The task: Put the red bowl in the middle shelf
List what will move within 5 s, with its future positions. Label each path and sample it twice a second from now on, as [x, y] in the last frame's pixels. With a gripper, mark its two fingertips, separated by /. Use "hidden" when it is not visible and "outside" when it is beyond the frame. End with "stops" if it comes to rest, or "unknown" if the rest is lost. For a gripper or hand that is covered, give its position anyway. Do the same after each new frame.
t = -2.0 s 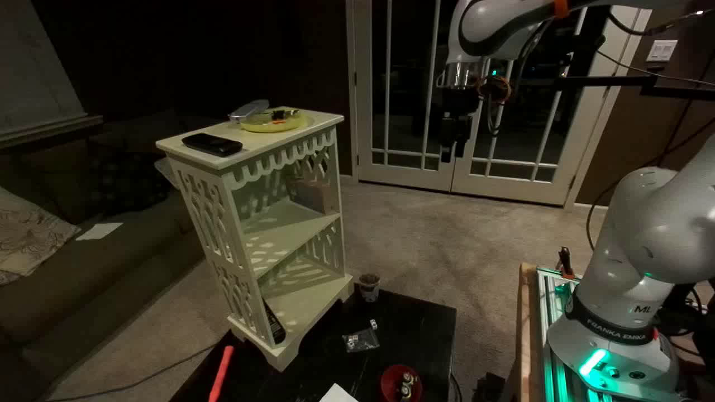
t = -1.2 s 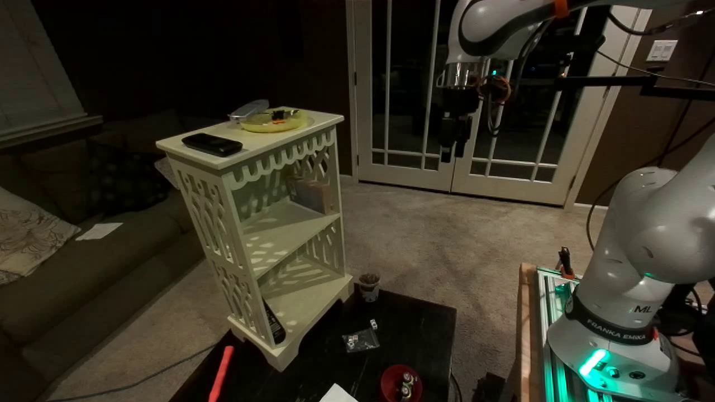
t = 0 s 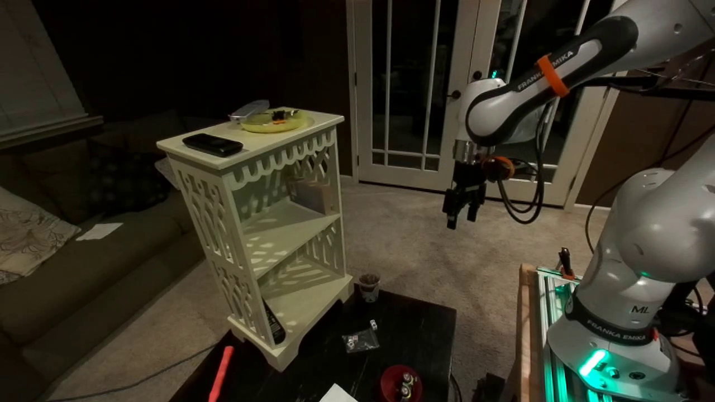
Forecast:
gripper: [471, 219]/[452, 227] [462, 218]/[443, 226] [439, 240]/[421, 250] [430, 301]/[416, 321] [426, 310]/[413, 331] [414, 343]/[408, 370] [404, 351]/[404, 380] [393, 353]/[392, 381] [383, 352]/[382, 379] [391, 352]/[393, 378] [396, 363]/[398, 382]

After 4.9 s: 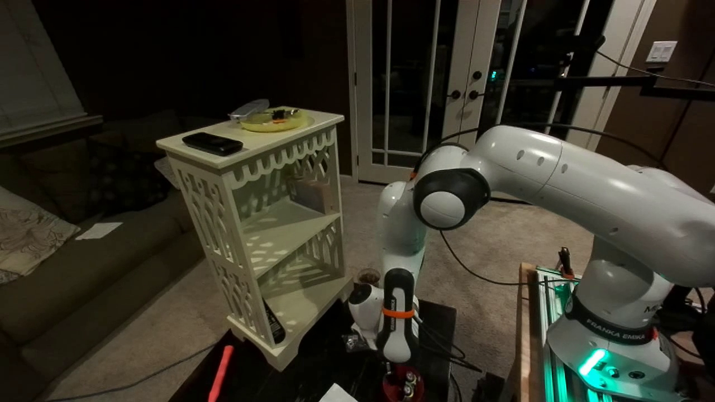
red bowl: [403, 385] [401, 391] [391, 394] [393, 385] [383, 380] [364, 356] [370, 334] [365, 325] [359, 318] [347, 309] [341, 295]
gripper: [394, 360]/[397, 381] [395, 374]/[396, 383] [393, 380]/[393, 381] [399, 371]/[398, 371] [395, 370]/[395, 370] [377, 350]/[376, 351] [384, 329]/[383, 330] [383, 327]/[382, 327] [376, 317]/[375, 317] [367, 309]/[366, 309] [361, 294]/[360, 294]

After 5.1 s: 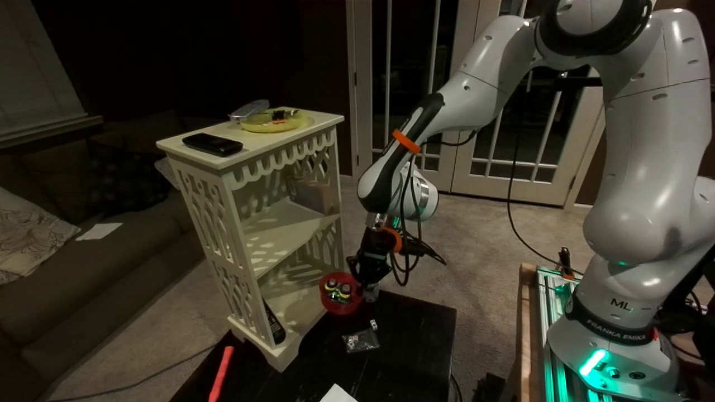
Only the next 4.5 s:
red bowl: [341, 294] [322, 266] [308, 238] [298, 224] [290, 220] [286, 217] [282, 217] [280, 222] stops
gripper: [361, 294]/[360, 294] [349, 283]/[348, 283] [325, 241]/[324, 241] [316, 236]/[315, 235] [310, 236]/[309, 236] [302, 228]/[301, 228] [298, 228]/[297, 227] [296, 232]/[291, 227] [301, 230]/[286, 214] [332, 222]/[312, 202]

